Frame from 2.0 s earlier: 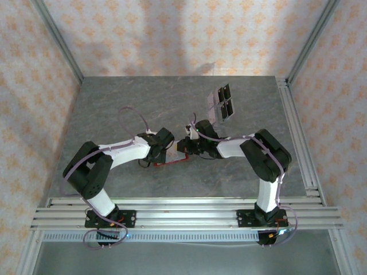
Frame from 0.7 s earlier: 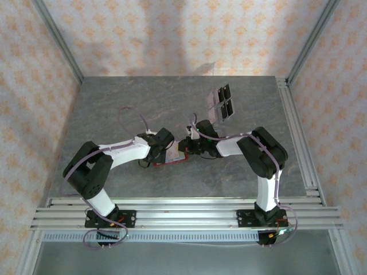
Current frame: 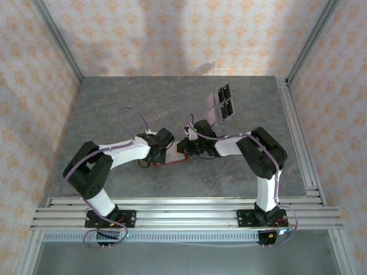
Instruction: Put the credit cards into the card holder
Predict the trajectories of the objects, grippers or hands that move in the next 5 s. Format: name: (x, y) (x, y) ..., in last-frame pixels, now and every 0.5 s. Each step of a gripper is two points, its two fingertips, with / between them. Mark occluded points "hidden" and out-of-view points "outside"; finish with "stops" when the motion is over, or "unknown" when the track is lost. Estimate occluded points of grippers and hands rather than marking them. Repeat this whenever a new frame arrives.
pink patterned credit card: (171, 154) (168, 154) (167, 154) (166, 155) (165, 155) (165, 155) (165, 155) (165, 155) (161, 156) (162, 154) (165, 152)
robot's left gripper: (137, 154)/(157, 157) (137, 154)/(157, 157) (128, 149)/(149, 146) (125, 156)/(146, 153) (127, 158)/(147, 155) (122, 160)/(143, 155) (123, 161)/(143, 157) (124, 162)/(144, 158) stops
robot's right gripper: (176, 150)/(176, 150) (172, 151)/(172, 151) (172, 152)/(172, 152) (171, 152)/(171, 152) (168, 151)/(173, 151) (177, 145)/(177, 145) (175, 154)/(175, 154) (173, 154)/(173, 154) (168, 156)/(168, 156) (167, 156)/(167, 156) (177, 151)/(177, 151)

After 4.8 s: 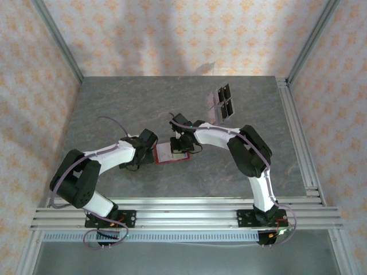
robot's left gripper: (126, 162)/(146, 158) (126, 160)/(146, 158) (129, 156)/(149, 153) (129, 156)/(149, 154) (129, 156)/(149, 153) (130, 156)/(149, 154) (130, 156)/(150, 153) (130, 156)/(150, 153) (130, 156)/(150, 153) (130, 156)/(150, 153) (129, 152)/(149, 149)

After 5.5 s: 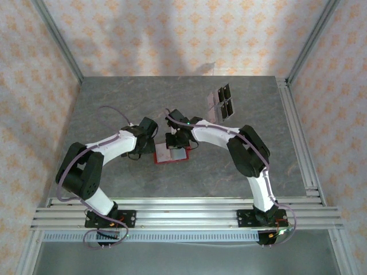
robot's left gripper: (127, 151)/(147, 148) (129, 152)/(149, 150) (130, 153)/(150, 150) (131, 153)/(150, 150) (129, 152)/(149, 150) (127, 156)/(147, 154) (129, 157)/(149, 155) (130, 157)/(150, 155) (130, 157)/(150, 155) (130, 153)/(150, 150) (138, 150)/(158, 148)
robot's right gripper: (170, 147)/(170, 147) (171, 148)/(171, 148) (170, 151)/(170, 151) (168, 152)/(168, 152) (169, 145)/(171, 145) (169, 151)/(169, 151) (171, 154)/(171, 154) (170, 153)/(170, 153) (168, 153)/(168, 153) (172, 142)/(178, 142) (177, 149)/(183, 149)

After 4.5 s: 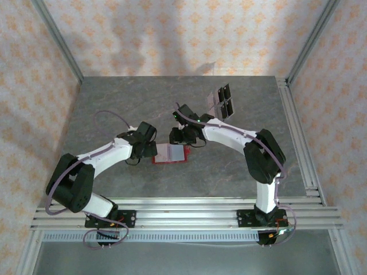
robot's left gripper: (130, 153)/(150, 150) (138, 150)/(158, 148) (136, 155)/(156, 153) (137, 154)/(157, 153) (137, 154)/(157, 153) (138, 154)/(157, 153) (138, 153)/(158, 152) (138, 153)/(158, 152) (138, 153)/(158, 152) (136, 151)/(156, 149) (144, 157)/(165, 157)
robot's right gripper: (172, 142)/(178, 142) (177, 149)/(183, 149) (176, 150)/(183, 150) (174, 149)/(181, 149) (169, 149)/(176, 150) (170, 146)/(177, 147) (174, 141)/(181, 141) (175, 146)/(182, 145) (168, 148)/(175, 148) stops

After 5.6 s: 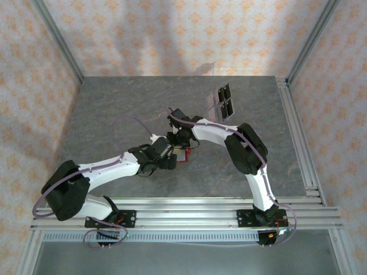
red card holder: (170, 153) (170, 153) (170, 152) (170, 152) (170, 151) (170, 151) (174, 152) (178, 153) stops
robot's left gripper: (151, 157)/(172, 159) (151, 157)/(171, 161) (148, 153)/(168, 155) (146, 152)/(167, 154) (139, 149)/(159, 148) (135, 150)/(156, 149) (134, 149)/(154, 148) (133, 145)/(154, 143) (135, 146)/(156, 145) (138, 146)/(159, 146) (138, 146)/(159, 146)
robot's right gripper: (167, 148)/(173, 148) (167, 147)/(174, 147) (166, 147)/(173, 147) (166, 144)/(173, 145) (172, 129)/(180, 130) (180, 147)/(188, 147) (190, 151)/(190, 151) (200, 146)/(202, 145) (195, 116)/(204, 115) (209, 112)/(216, 112) (212, 115)/(217, 114)

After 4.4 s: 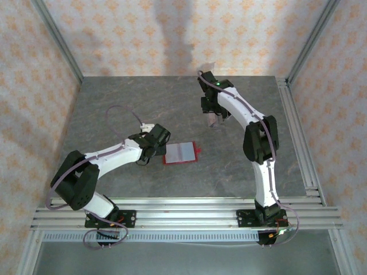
robot's right gripper: (208, 110)/(215, 110) (211, 115)/(217, 114) (211, 117)/(216, 117) (210, 118)/(214, 117) (209, 114)/(213, 114) (209, 114)/(213, 114) (211, 114)/(216, 114) (212, 116)/(215, 115) (212, 116)/(213, 116) (211, 115)/(211, 115) (210, 108)/(210, 108)

